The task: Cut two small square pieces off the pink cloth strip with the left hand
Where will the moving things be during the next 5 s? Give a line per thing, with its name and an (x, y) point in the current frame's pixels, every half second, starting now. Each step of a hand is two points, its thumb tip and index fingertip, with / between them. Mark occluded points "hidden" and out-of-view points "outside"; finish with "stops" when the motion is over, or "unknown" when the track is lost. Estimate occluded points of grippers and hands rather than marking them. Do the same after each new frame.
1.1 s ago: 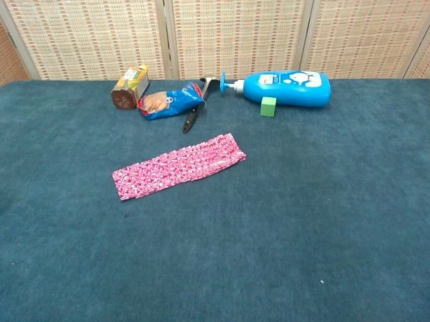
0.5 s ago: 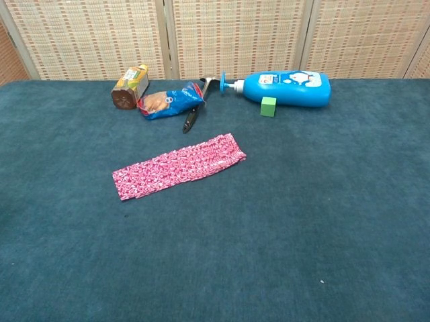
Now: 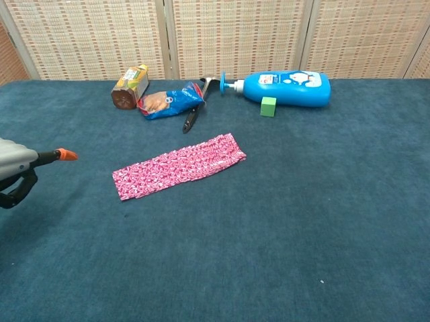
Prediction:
pink patterned square piece: (130, 182) (130, 182) (131, 181) (131, 181) (131, 182) (117, 178) (85, 173) (65, 172) (56, 172) hidden (56, 172)
grey robot hand: (28, 170)/(77, 157) (58, 180)/(103, 170) (71, 189)/(115, 178) (70, 189)/(114, 177) (80, 190)/(122, 179) (74, 193)/(116, 180) (42, 191)/(84, 177) (37, 182)/(80, 167) (56, 168)/(100, 153) (96, 188)/(137, 176) (88, 196)/(129, 183)

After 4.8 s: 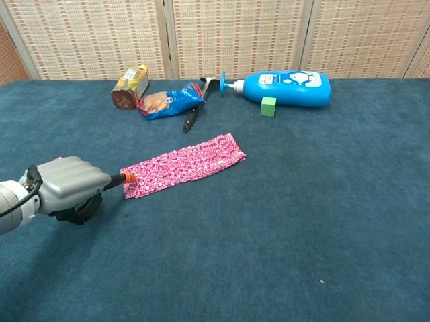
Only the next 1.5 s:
pink patterned square piece: (138, 180) (121, 184) (95, 199) (89, 202)
grey robot hand: (96, 193)/(136, 180) (76, 200)/(119, 187) (47, 207)/(89, 201) (35, 185)/(78, 181)

